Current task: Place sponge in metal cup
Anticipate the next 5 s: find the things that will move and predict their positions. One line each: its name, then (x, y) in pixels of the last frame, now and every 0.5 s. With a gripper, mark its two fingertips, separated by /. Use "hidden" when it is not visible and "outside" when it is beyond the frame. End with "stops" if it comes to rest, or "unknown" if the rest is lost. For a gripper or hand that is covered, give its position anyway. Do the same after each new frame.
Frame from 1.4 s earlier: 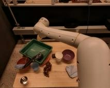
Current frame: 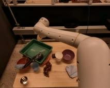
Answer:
robot's right gripper: (49, 36)/(39, 41) (49, 36)/(39, 41) (45, 37)/(36, 44) (36, 43)/(27, 52) (36, 43)/(27, 52) (26, 50)/(17, 62) (14, 60)/(5, 76) (16, 62)/(8, 77) (19, 61)/(11, 75) (22, 62)/(14, 75) (21, 64)/(16, 73)

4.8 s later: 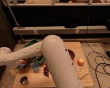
blue sponge: (20, 66) (21, 67) (20, 63) (19, 60) (20, 65) (21, 72) (22, 75) (23, 77) (23, 78) (24, 79) (24, 80)
robot's right gripper: (22, 63)/(15, 75) (20, 66)/(18, 71) (18, 65)/(17, 66) (16, 59)/(15, 60) (17, 63)/(16, 64) (19, 72)/(18, 73) (20, 73)/(19, 74) (22, 74)/(17, 79) (23, 76)/(18, 82) (24, 77)/(18, 83) (26, 73)/(14, 87)

